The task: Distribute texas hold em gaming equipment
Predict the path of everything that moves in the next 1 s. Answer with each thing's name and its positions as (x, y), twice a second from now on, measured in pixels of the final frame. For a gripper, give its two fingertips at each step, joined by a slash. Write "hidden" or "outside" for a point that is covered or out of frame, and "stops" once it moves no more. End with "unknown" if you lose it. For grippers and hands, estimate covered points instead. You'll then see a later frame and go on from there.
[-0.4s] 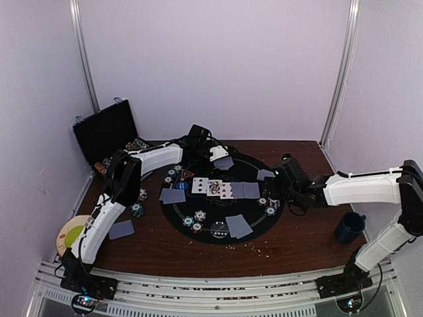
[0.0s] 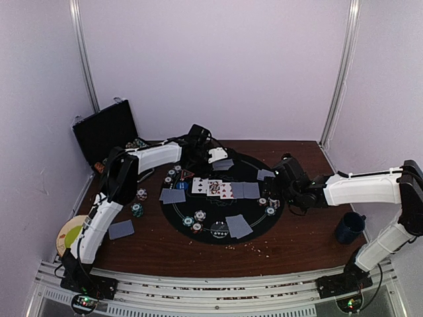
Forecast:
left gripper: (200, 174)/(215, 172) (198, 159)/(214, 157) (142, 146)/(157, 136)
right gripper: (266, 184)/(264, 195) (266, 183)/(265, 194) (287, 171)/(284, 183)

